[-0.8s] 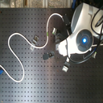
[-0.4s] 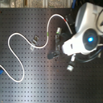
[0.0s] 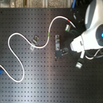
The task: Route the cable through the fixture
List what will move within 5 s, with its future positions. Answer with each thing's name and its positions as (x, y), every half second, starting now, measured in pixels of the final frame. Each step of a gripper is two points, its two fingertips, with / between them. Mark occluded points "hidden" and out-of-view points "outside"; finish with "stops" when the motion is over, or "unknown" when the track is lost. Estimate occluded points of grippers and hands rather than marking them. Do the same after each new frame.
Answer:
robot gripper: (83, 43)/(85, 42) (87, 44)/(89, 43) (90, 45)/(92, 44) (89, 47)/(91, 45) (89, 48)/(91, 46) (90, 48)/(92, 47) (91, 49)/(92, 47) (92, 49)/(92, 47) (92, 49)/(92, 47) (91, 47)/(90, 45) (90, 46)/(89, 44)

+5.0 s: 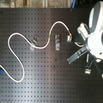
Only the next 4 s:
robot gripper: (90, 46)/(89, 44) (90, 46)/(89, 44) (90, 46)/(88, 44) (90, 46)/(88, 45) (91, 48)/(90, 46) (91, 49)/(90, 47) (89, 48)/(88, 46) (85, 48)/(85, 45) (84, 47)/(83, 45)

